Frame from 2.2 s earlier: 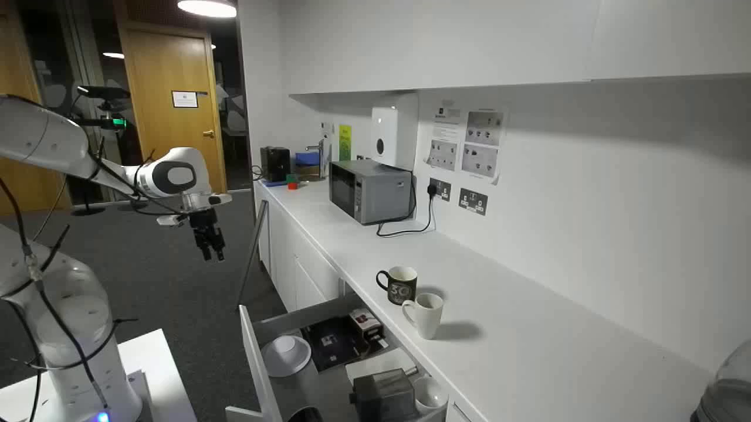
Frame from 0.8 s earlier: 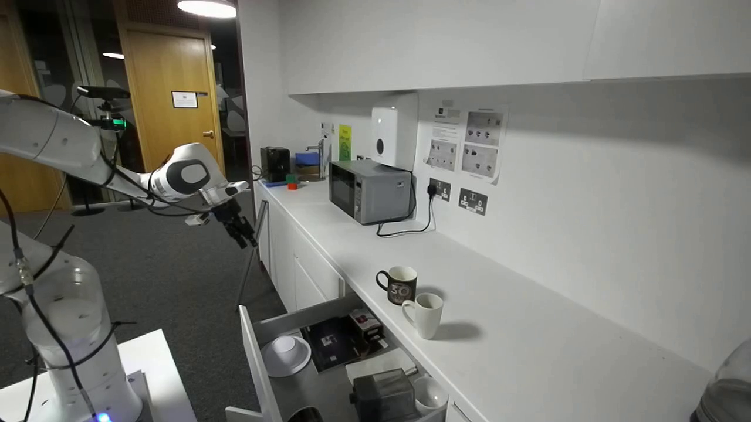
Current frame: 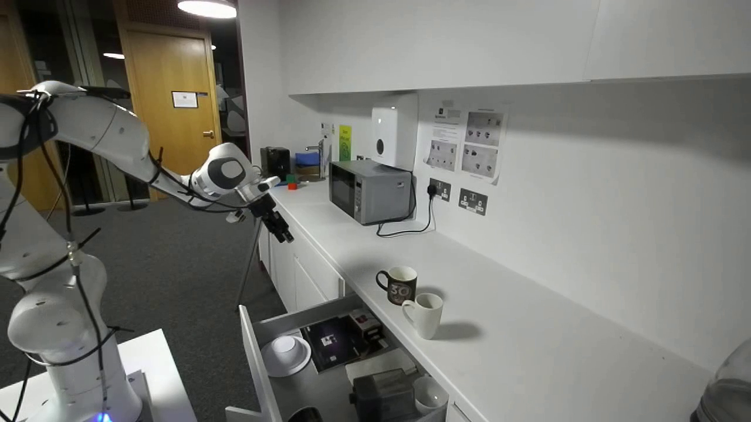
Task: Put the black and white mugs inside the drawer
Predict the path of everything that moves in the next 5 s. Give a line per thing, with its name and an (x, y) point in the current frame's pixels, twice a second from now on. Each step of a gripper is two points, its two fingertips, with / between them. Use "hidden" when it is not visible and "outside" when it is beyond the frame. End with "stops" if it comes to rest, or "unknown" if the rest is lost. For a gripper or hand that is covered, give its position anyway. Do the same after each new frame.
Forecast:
gripper: (292, 241)/(284, 240) (321, 250)/(317, 246) (339, 263)/(335, 258) (337, 262)/(335, 257) (337, 255)/(339, 249) (349, 252)/(351, 247) (363, 260)/(365, 254) (381, 269)/(383, 263) (383, 275)/(388, 267) (385, 273)/(390, 266) (382, 281)/(388, 274)

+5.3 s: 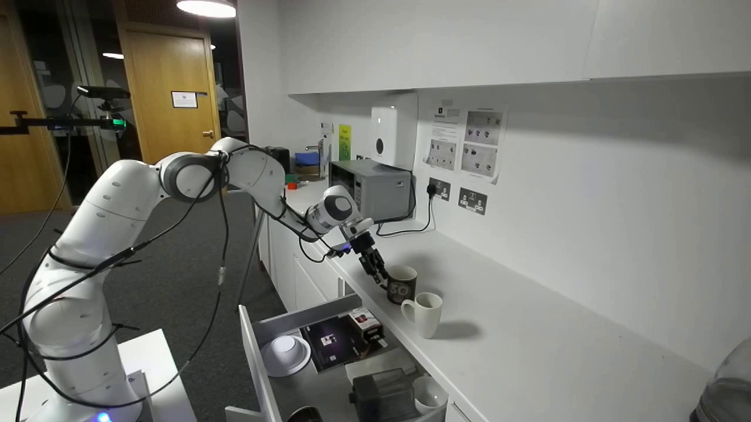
black mug: (400, 285) (400, 285) (400, 284) (395, 280) (381, 278) (362, 280) (343, 283) (332, 285) (331, 292) (334, 296) (336, 302)
gripper: (382, 284)/(387, 278) (383, 284)/(385, 282) (383, 284)/(385, 282) (379, 281)/(381, 280) (367, 272)/(368, 271) (341, 276)/(343, 275) (324, 283)/(327, 281) (315, 282)/(317, 281) (314, 290)/(316, 289) (319, 294)/(321, 292) (317, 301)/(318, 300)

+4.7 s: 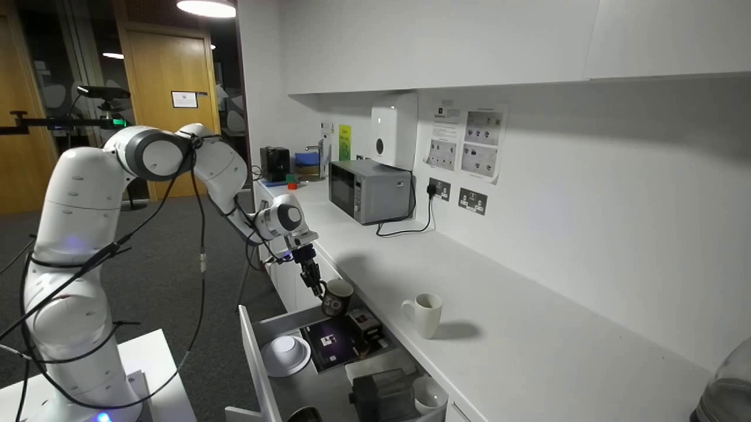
black mug: (336, 298) (336, 304) (337, 311) (338, 316) (338, 315) (343, 315) (347, 314) (347, 317) (346, 323) stops
gripper: (320, 295)/(321, 293) (316, 305)/(318, 303) (317, 313)/(318, 311) (323, 313)/(325, 311) (324, 312)/(326, 310) (325, 319)/(328, 317) (332, 313)/(334, 312) (331, 315)/(333, 313) (331, 322)/(333, 320) stops

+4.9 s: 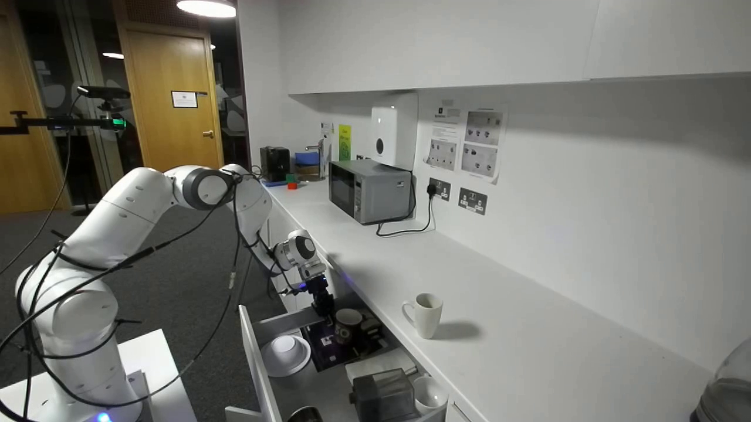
gripper: (332, 324)/(334, 323) (331, 324)/(337, 320) (326, 317)/(337, 310) (315, 298)/(326, 290) (324, 279)/(328, 273) (344, 272)/(342, 268) (352, 287)/(351, 282) (360, 298)/(361, 291) (372, 306)/(374, 299) (382, 310)/(385, 302) (389, 316)/(393, 306)

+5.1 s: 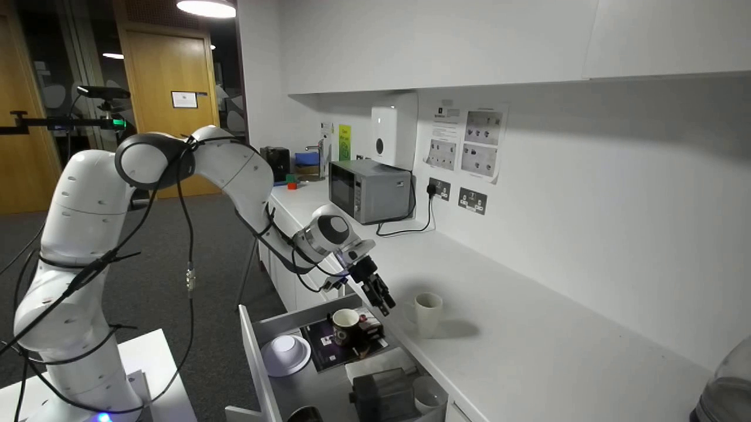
white mug: (426, 314) (426, 314) (426, 314) (426, 314) (426, 314) (426, 314) (427, 313) (424, 308) (413, 302) (391, 302) (367, 306)
gripper: (390, 315)/(394, 306) (394, 311)/(397, 301) (397, 318)/(400, 307) (402, 321)/(405, 310) (407, 316)/(411, 306) (411, 319)/(413, 311) (413, 317)/(414, 315) (412, 312)/(412, 310) (399, 305)/(400, 303) (377, 306)/(378, 304) (354, 309)/(355, 307)

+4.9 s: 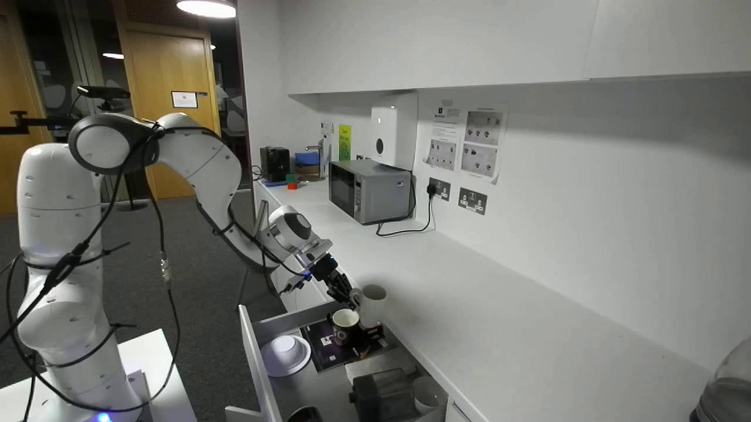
white mug: (370, 305) (351, 314) (335, 322) (331, 328) (330, 334) stops
gripper: (357, 309)/(358, 306) (339, 314)/(341, 312) (323, 323)/(325, 320) (320, 327)/(322, 325) (319, 334)/(322, 331) (320, 337)/(324, 335) (320, 334)/(324, 332) (315, 336)/(319, 334) (313, 338)/(317, 336) (316, 336)/(321, 334) (319, 336)/(323, 335)

